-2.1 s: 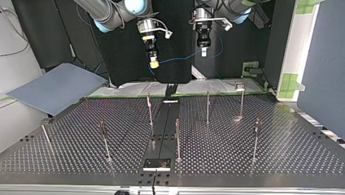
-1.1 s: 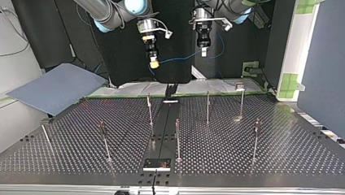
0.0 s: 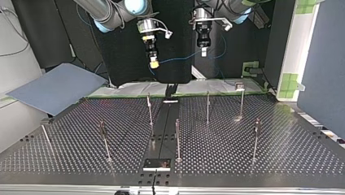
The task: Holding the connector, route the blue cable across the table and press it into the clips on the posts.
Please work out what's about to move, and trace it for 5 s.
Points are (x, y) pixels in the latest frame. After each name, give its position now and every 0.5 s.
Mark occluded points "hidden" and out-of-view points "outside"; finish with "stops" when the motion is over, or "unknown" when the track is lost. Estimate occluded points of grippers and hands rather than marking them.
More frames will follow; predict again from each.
blue cable with connector: (202, 53) (202, 53) (202, 53) (202, 52) (202, 51) (203, 51) (205, 52) (208, 57) (213, 58) (219, 64) (225, 70)
robot's left gripper: (203, 55) (203, 55) (203, 55) (204, 55) (204, 54) (204, 54) (204, 54) (203, 57) (212, 59) (219, 61) (231, 68)
robot's right gripper: (155, 64) (155, 64) (155, 64) (155, 65) (155, 65) (159, 64) (163, 60) (168, 59) (170, 61) (178, 71) (184, 78)

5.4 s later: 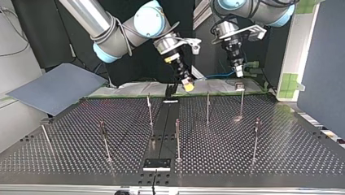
blue cable with connector: (229, 74) (234, 83) (239, 92) (246, 101) (252, 106) (256, 113) (255, 117) (253, 122) (252, 126) stops
robot's left gripper: (240, 75) (248, 86) (255, 94) (265, 106) (273, 113) (279, 120) (283, 128) (280, 136) (276, 139) (276, 137) (280, 131)
robot's right gripper: (189, 85) (193, 94) (200, 99) (204, 107) (211, 109) (216, 112) (219, 117) (216, 123) (211, 124) (202, 129) (199, 132)

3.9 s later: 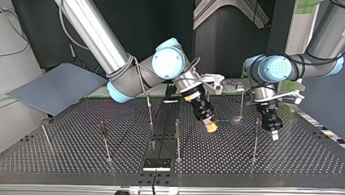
robot's left gripper: (276, 139) (276, 138) (280, 132) (285, 120) (280, 103) (271, 98) (257, 95) (240, 96) (234, 105) (238, 118) (239, 130)
robot's right gripper: (212, 124) (204, 128) (199, 132) (199, 131) (199, 133) (199, 133) (198, 132) (197, 132) stops

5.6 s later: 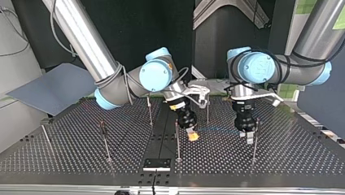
blue cable with connector: (246, 129) (245, 127) (243, 120) (236, 110) (234, 100) (233, 91) (232, 89) (233, 92) (234, 95) (234, 98) (233, 101)
robot's left gripper: (246, 139) (245, 139) (243, 129) (237, 118) (231, 104) (224, 88) (217, 92) (222, 93) (221, 98) (223, 105) (226, 108)
robot's right gripper: (194, 132) (194, 132) (196, 129) (193, 118) (189, 108) (187, 99) (185, 100) (189, 98) (187, 102) (183, 105) (180, 107)

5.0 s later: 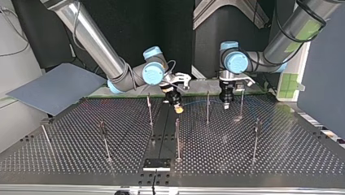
blue cable with connector: (233, 101) (232, 99) (230, 93) (228, 89) (228, 91) (228, 94) (227, 95) (227, 95) (227, 96) stops
robot's left gripper: (226, 108) (223, 102) (215, 90) (211, 84) (200, 86) (194, 92) (192, 102) (192, 105) (192, 104) (192, 103) (193, 105)
robot's right gripper: (180, 107) (178, 108) (174, 108) (173, 107) (171, 108) (169, 108) (169, 109) (168, 109) (169, 109) (167, 111) (163, 111)

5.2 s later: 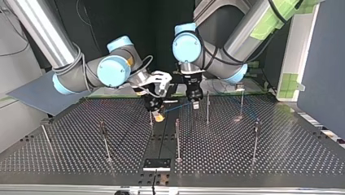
blue cable with connector: (223, 94) (219, 100) (218, 105) (217, 109) (216, 116) (214, 120) (213, 120) (212, 120) (209, 114) (207, 110) (206, 109)
robot's left gripper: (196, 108) (200, 116) (200, 124) (196, 130) (196, 138) (201, 141) (200, 140) (200, 136) (199, 124) (188, 110) (165, 108)
robot's right gripper: (161, 114) (152, 120) (150, 119) (151, 121) (146, 126) (139, 129) (136, 132) (136, 134) (133, 135) (130, 135) (128, 136)

